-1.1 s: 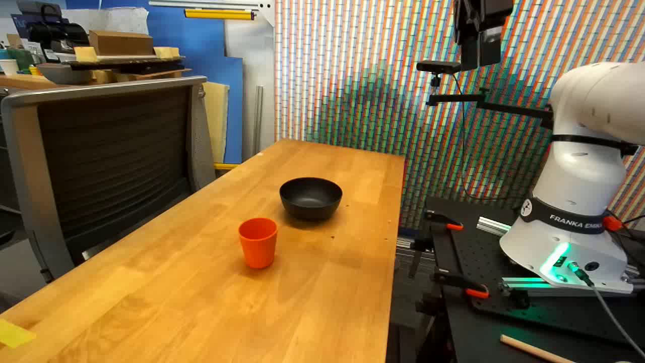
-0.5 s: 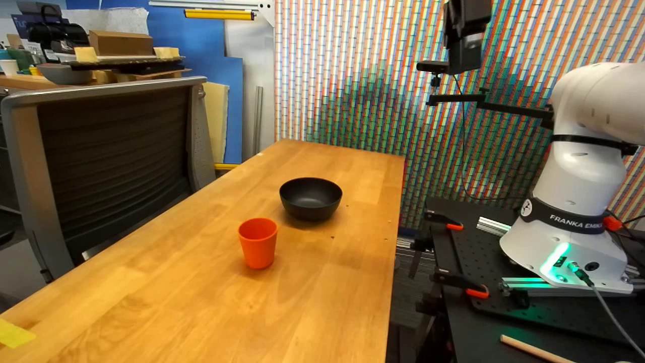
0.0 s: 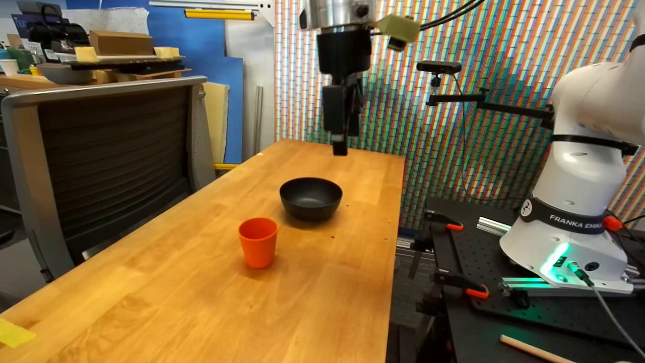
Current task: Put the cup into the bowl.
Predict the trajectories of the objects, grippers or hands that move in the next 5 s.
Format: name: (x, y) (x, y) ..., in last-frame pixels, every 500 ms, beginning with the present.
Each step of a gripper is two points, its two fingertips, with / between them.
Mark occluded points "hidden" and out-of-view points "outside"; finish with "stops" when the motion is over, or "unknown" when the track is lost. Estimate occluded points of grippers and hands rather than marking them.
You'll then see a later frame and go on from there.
orange plastic cup: (258, 243) (258, 243) (258, 243) (258, 243) (257, 245) (258, 247) (278, 213) (297, 187) (309, 179) (312, 182) (306, 195)
gripper: (352, 135)/(341, 153) (305, 182)/(288, 208) (281, 205)/(261, 233) (278, 214)/(259, 241) (274, 229)/(262, 245) (272, 239)/(271, 241) (287, 208)/(285, 209) (328, 165)/(326, 166) (335, 166)/(333, 167) (322, 177)/(321, 177) (321, 182)/(307, 187)

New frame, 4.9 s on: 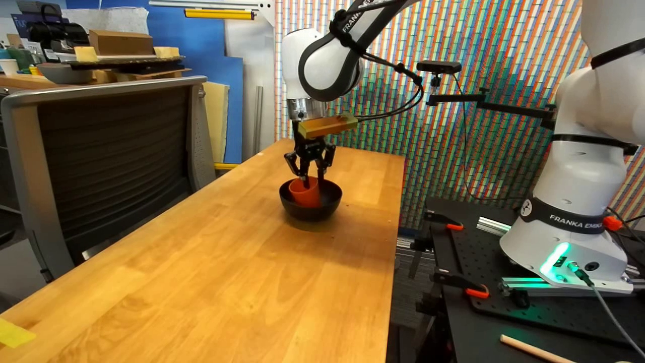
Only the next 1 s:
gripper: (321, 183)/(308, 187) (319, 167)/(291, 174) (323, 129)/(295, 137)

